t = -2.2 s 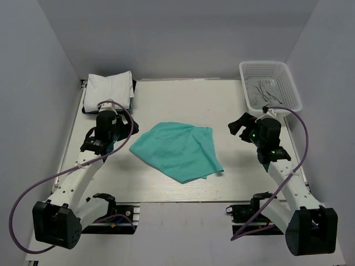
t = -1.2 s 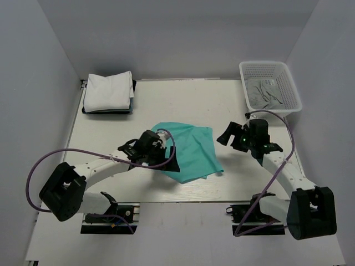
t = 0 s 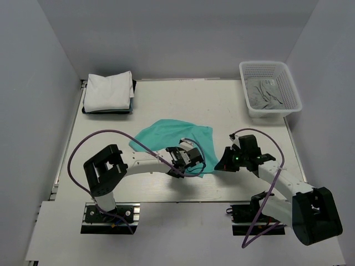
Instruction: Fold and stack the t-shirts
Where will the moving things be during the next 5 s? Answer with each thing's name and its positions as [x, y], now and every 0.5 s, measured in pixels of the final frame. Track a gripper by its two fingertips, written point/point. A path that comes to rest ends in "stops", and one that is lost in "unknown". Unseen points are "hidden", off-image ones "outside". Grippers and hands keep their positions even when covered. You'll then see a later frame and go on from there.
teal t-shirt: [176, 147] [185, 140] [195, 120] [197, 97] [202, 104] [194, 109] [193, 78] [188, 68] [184, 111] [187, 125] [187, 127]
robot's left gripper: [174, 172]/[174, 172] [175, 127]/[175, 127] [158, 73]/[158, 73] [147, 30]/[147, 30] [159, 52]/[159, 52] [167, 71]/[167, 71] [156, 9]/[156, 9] [161, 62]/[161, 62] [179, 150]/[179, 151] [167, 138]/[183, 141] [157, 131]/[173, 129]
robot's right gripper: [215, 168]/[215, 168] [219, 120]/[219, 120] [235, 72]/[235, 72] [254, 36]/[254, 36] [246, 48]/[246, 48] [228, 68]/[228, 68] [229, 9]/[229, 9] [232, 53]/[232, 53] [227, 137]/[227, 137] [225, 135]/[240, 141] [212, 135]/[226, 139]

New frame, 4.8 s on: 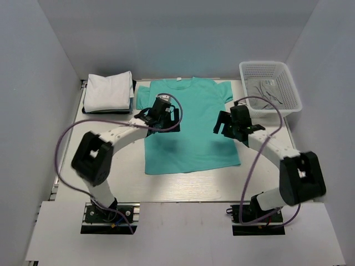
teal t-shirt: [187, 125] [187, 130] [184, 143] [182, 150] [180, 148] [181, 142] [183, 139] [184, 136] stops
robot's left gripper: [162, 128]/[178, 128] [156, 141]/[172, 139] [179, 181]/[194, 184] [157, 144]/[175, 144] [138, 129]/[154, 126] [134, 136]/[149, 130] [135, 130]/[150, 124] [137, 140]/[154, 136] [139, 143]/[155, 139] stops
robot's right gripper: [215, 129]/[230, 133] [212, 139]/[226, 143] [209, 122]/[224, 126] [214, 123]/[229, 126] [218, 150]/[234, 154] [218, 126]/[233, 130] [210, 121]/[226, 121] [167, 186]/[175, 172] [163, 192]/[169, 179] [164, 186]/[169, 178] [168, 185]/[168, 185]

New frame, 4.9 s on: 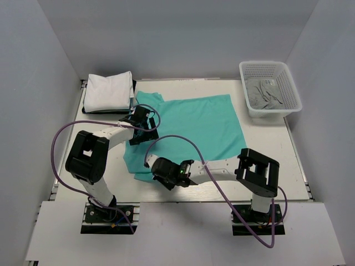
robot's left gripper: [139, 143]/[155, 139] [140, 140]/[155, 136] [140, 140]/[156, 136] [140, 140]/[156, 136] [140, 140]/[156, 136] [140, 140]/[156, 136] [140, 140]/[156, 136] [140, 140]/[156, 136] [143, 139]/[159, 137] [144, 135]/[160, 134] [150, 121]/[165, 121]
robot's right gripper: [165, 182]/[165, 182] [179, 200]/[179, 200] [160, 191]/[163, 184] [158, 184]/[161, 179] [157, 181]/[160, 176] [158, 179]/[161, 174] [160, 178]/[160, 178] [171, 197]/[171, 197] [166, 198]/[171, 186] [182, 150]/[198, 145] [204, 132]/[219, 133]

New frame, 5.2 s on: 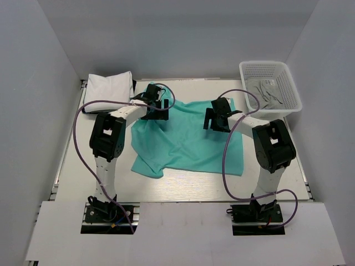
robot's left gripper: [150, 119]/[166, 119] [130, 145]/[147, 138] [131, 179]/[147, 170] [129, 181]/[138, 174] [138, 173]/[138, 173] [132, 190]/[132, 190] [126, 195]/[136, 186] [129, 195]/[139, 188] [133, 199]/[141, 194] [140, 198]/[140, 198] [144, 185]/[144, 185]
robot's right gripper: [207, 128]/[222, 130] [200, 124]/[215, 124] [165, 136]/[179, 130] [166, 137]/[181, 133] [166, 137]/[180, 132] [167, 133]/[182, 131] [167, 135]/[182, 133] [187, 126]/[203, 127] [227, 155]/[244, 162] [236, 166]/[248, 173] [240, 169]/[240, 169]

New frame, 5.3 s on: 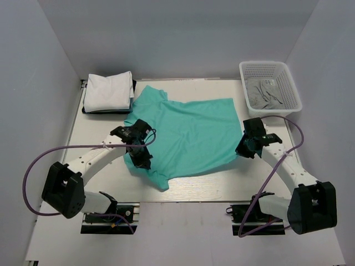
teal t-shirt: [180, 136] [180, 131] [181, 126] [181, 123] [181, 122] [181, 122] [180, 121] [180, 121] [179, 126] [179, 150] [179, 155]
robot's left gripper: [149, 168]/[149, 168] [148, 144]/[148, 144] [147, 125]/[147, 125] [143, 119]/[143, 119] [133, 113]/[147, 104] [136, 138]/[151, 129] [134, 147]/[148, 139] [133, 146]/[148, 138] [132, 150]/[147, 142] [126, 171]/[142, 160] [135, 115]/[150, 108]
robot's right gripper: [239, 153]/[239, 153] [237, 142]/[237, 142] [237, 134]/[237, 134] [238, 127]/[238, 127] [233, 120]/[245, 127] [216, 125]/[231, 131] [214, 123]/[228, 129] [217, 112]/[231, 118] [218, 130]/[233, 137] [220, 155]/[236, 160] [220, 113]/[236, 119]

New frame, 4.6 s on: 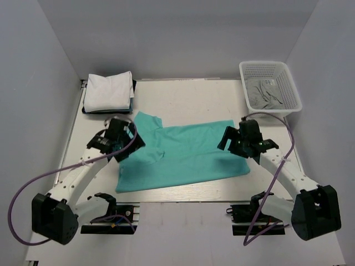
teal t-shirt: [179, 155] [179, 155] [179, 155] [179, 155] [179, 155] [179, 155] [179, 155] [179, 155] [179, 155] [180, 159] [181, 164]
robot's left gripper: [128, 156]/[144, 145] [136, 114]/[151, 108] [130, 117]/[144, 111] [139, 114]/[139, 114] [139, 116]/[139, 116] [138, 119]/[138, 119] [139, 119]/[139, 119] [139, 120]/[139, 120] [136, 120]/[136, 120] [136, 143]/[136, 143] [132, 160]/[132, 160]
robot's right gripper: [219, 147]/[234, 152] [220, 108]/[235, 114] [219, 110]/[234, 115] [222, 112]/[237, 118] [223, 113]/[237, 119] [232, 119]/[232, 119] [227, 119]/[238, 123] [232, 124]/[232, 124] [231, 123]/[231, 123] [236, 131]/[236, 131] [236, 138]/[240, 139]

